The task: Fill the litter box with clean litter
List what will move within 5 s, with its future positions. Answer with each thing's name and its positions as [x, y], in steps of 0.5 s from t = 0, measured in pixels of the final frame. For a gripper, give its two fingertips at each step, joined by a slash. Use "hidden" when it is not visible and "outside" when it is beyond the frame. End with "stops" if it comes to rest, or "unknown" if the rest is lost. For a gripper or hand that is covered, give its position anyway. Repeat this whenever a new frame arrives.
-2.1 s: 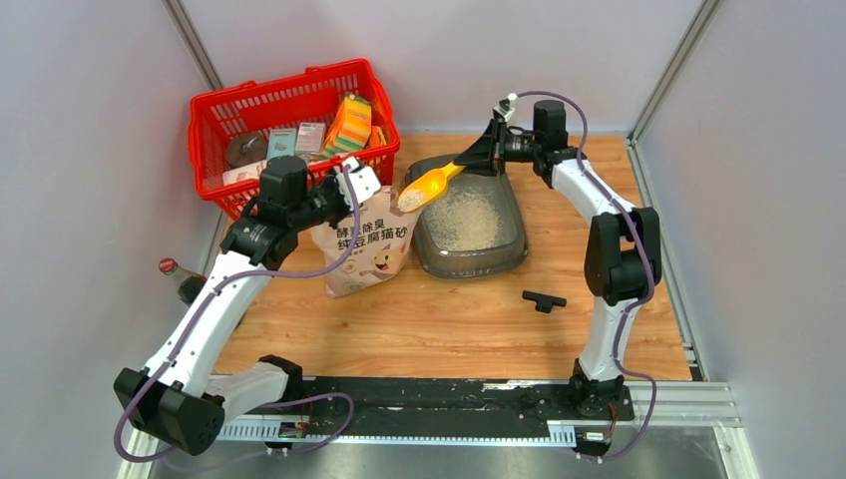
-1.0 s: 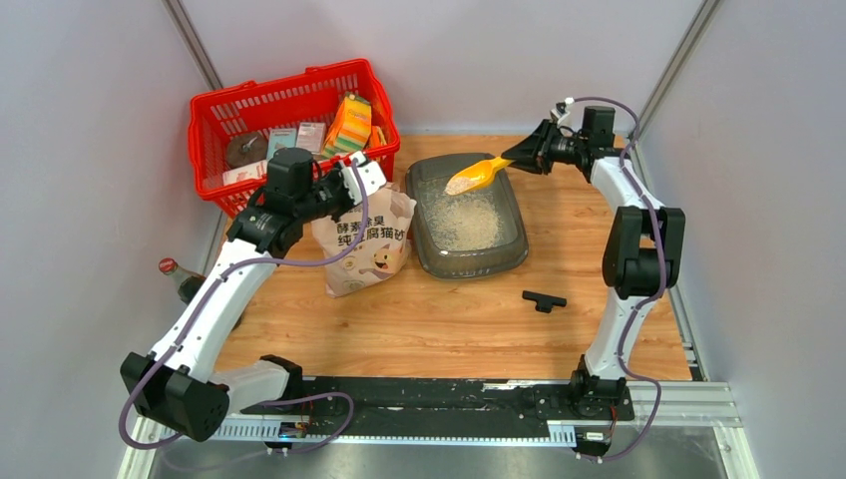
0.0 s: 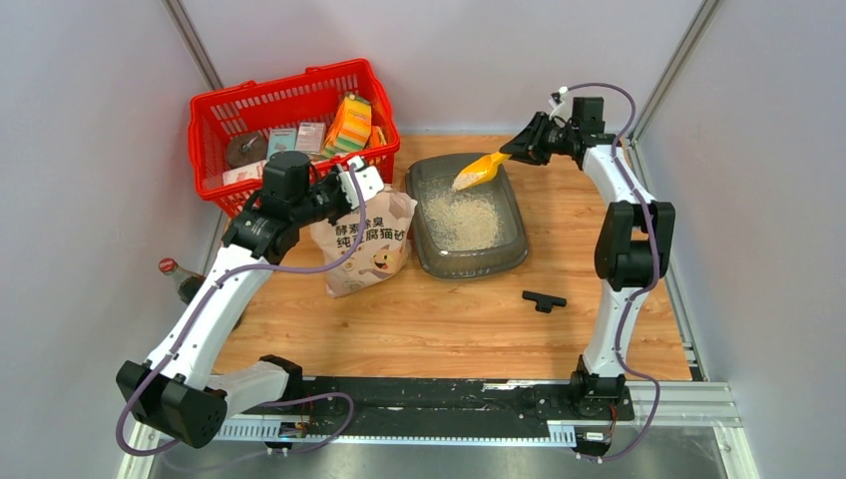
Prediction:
yellow plastic scoop: [482, 169] [499, 176] [503, 178] [453, 151] [408, 183] [406, 200] [399, 210] hidden hidden hidden [432, 186]
robot's right gripper: [503, 150]/[507, 154] [524, 147]/[528, 151] [517, 163]/[523, 163] [461, 129]/[465, 126] [421, 166]/[425, 163] [405, 192]/[411, 188] [394, 211]/[400, 207] [393, 213]/[398, 212] [415, 193]/[419, 195] [432, 176]/[434, 180] [453, 163]/[455, 167]

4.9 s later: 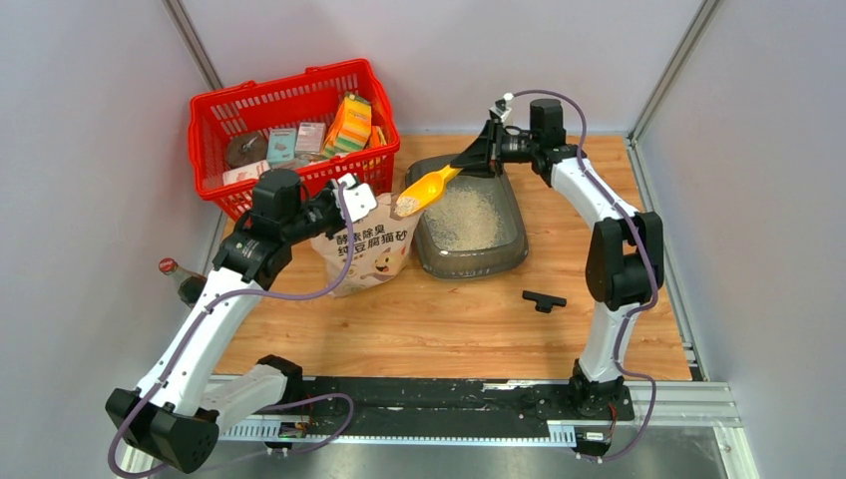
yellow plastic scoop: [430, 188] [450, 174] [469, 162] [484, 159] [493, 174] [515, 172] [524, 156] [538, 159] [563, 188] [566, 253] [570, 258]
robot's right gripper: [451, 165]/[452, 169] [463, 156]/[464, 161] [505, 143]/[505, 148] [514, 142]/[517, 145] [512, 167]/[515, 171] [537, 157]/[539, 161] [545, 145]/[549, 149] [550, 135]/[555, 136] [598, 172]/[603, 176] [583, 237]/[589, 245] [573, 206]/[596, 217]

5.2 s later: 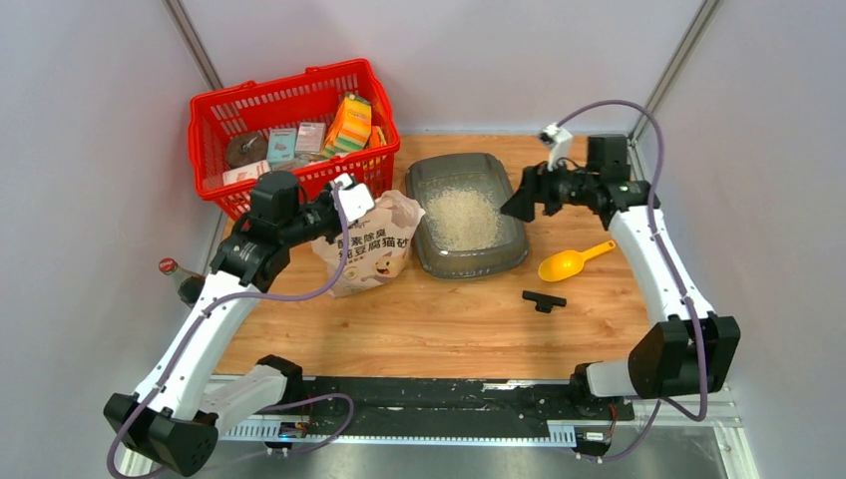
pink cat litter bag: [369, 245] [368, 246] [367, 249] [372, 265] [372, 279] [370, 278] [366, 278] [366, 278] [366, 278] [366, 276] [362, 268]
robot's left gripper: [365, 206]/[365, 206] [358, 212]/[358, 212] [357, 214]/[357, 214] [359, 242]/[359, 242] [360, 241]/[360, 241] [356, 240]/[356, 240] [353, 240]/[353, 240] [352, 240]/[352, 240] [351, 239]/[351, 239] [352, 237]/[352, 237] [343, 151]/[349, 159]
robot's right gripper: [503, 209]/[523, 198] [430, 240]/[438, 213] [404, 248]/[409, 221] [430, 247]/[437, 217] [419, 252]/[431, 228] [427, 277]/[433, 249] [402, 285]/[403, 257] [395, 274]/[401, 250] [397, 272]/[403, 254] [398, 261]/[398, 261] [400, 257]/[400, 257]

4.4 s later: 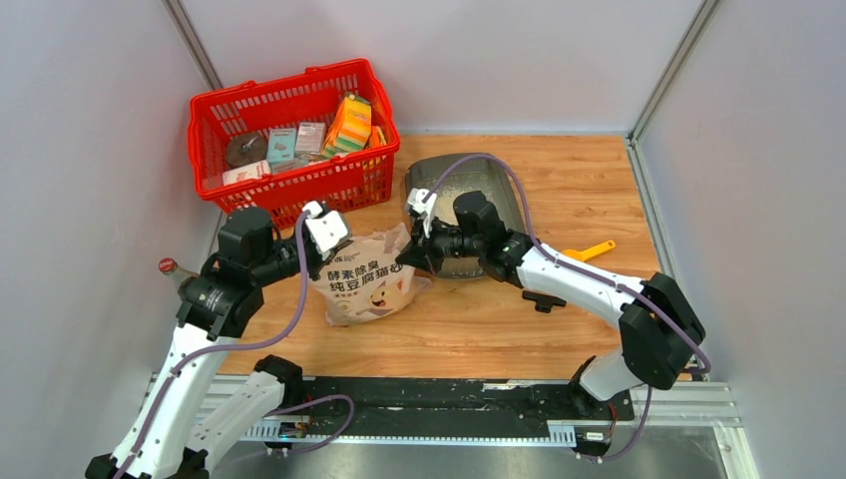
robot's left gripper: [352, 238]/[352, 238] [342, 148]/[350, 159] [341, 178]/[342, 180] [364, 204]/[364, 205] [392, 229]/[392, 230] [403, 241]/[403, 242] [404, 239]/[404, 239] [397, 232]/[397, 232] [397, 228]/[397, 228] [388, 219]/[388, 219] [334, 194]/[339, 196]
robot's right gripper: [397, 259]/[397, 259] [400, 258]/[400, 258] [398, 252]/[398, 252] [398, 252]/[398, 252] [400, 254]/[400, 254] [406, 251]/[408, 245] [401, 263]/[406, 242] [389, 252]/[393, 236] [384, 249]/[386, 240] [381, 250]/[383, 243] [381, 247]/[381, 247]

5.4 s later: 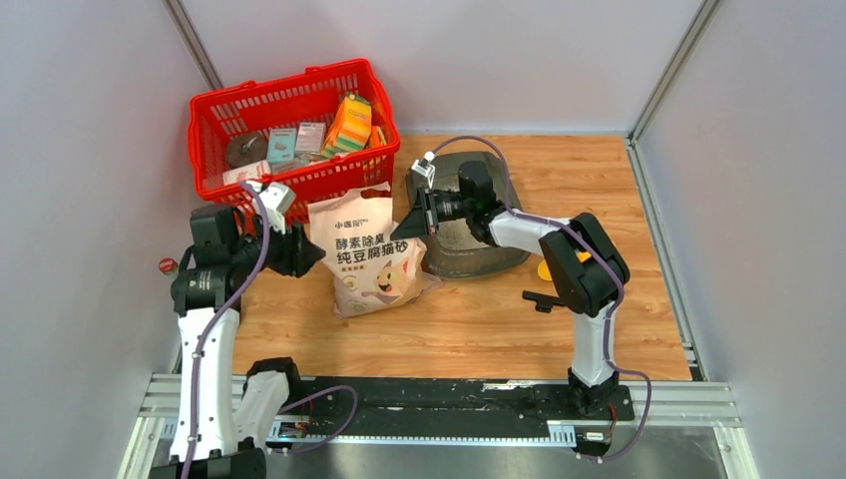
pink cat litter bag: [370, 253] [373, 253] [373, 253] [374, 256] [374, 259] stops
robot's left gripper: [307, 243]/[324, 250] [321, 239]/[337, 243] [313, 244]/[333, 242] [336, 241]/[344, 239] [341, 236]/[341, 236] [340, 234]/[340, 234] [341, 241]/[341, 241] [339, 253]/[339, 253] [339, 256]/[339, 256] [338, 249]/[343, 244] [343, 258]/[349, 257]
robot's right gripper: [391, 235]/[391, 235] [392, 237]/[392, 237] [393, 240]/[393, 240] [392, 237]/[392, 237] [383, 236]/[385, 233] [381, 241]/[382, 241] [388, 243]/[388, 243] [394, 242]/[394, 242] [400, 244]/[406, 251] [399, 251]/[406, 253] [400, 258]/[407, 257]

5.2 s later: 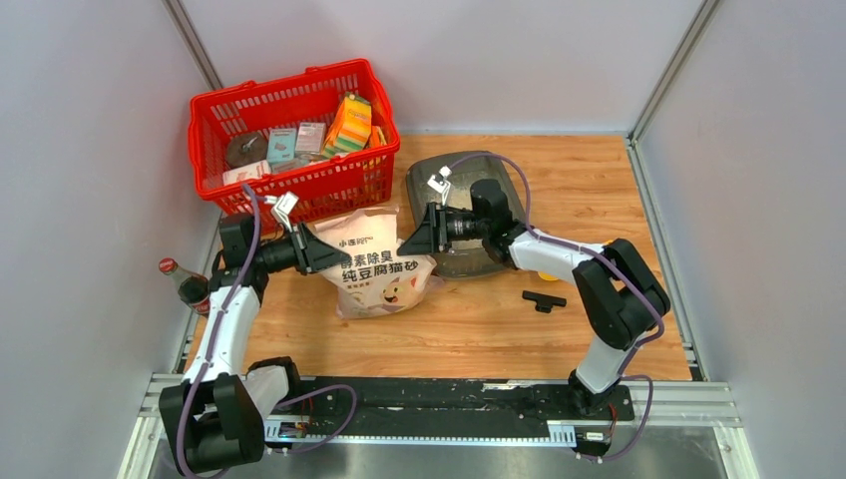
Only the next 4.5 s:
pink cat litter bag: [375, 263] [374, 262] [374, 261] [376, 265] [378, 270] [377, 266] [379, 270] [381, 275] [384, 279] [389, 280]
robot's left gripper: [347, 255]/[348, 255] [346, 247]/[346, 247] [346, 249]/[346, 249] [346, 255]/[346, 255] [342, 269]/[344, 263] [312, 262]/[331, 268] [353, 240]/[362, 268] [368, 258]/[370, 283] [372, 269]/[372, 269] [376, 273]/[376, 273]
robot's right gripper: [397, 252]/[402, 251] [391, 253]/[395, 251] [394, 252]/[394, 252] [394, 246]/[394, 246] [399, 251]/[399, 251] [400, 250]/[400, 250] [401, 250]/[401, 250] [403, 252]/[403, 252] [406, 250]/[406, 250] [431, 220]/[440, 206]

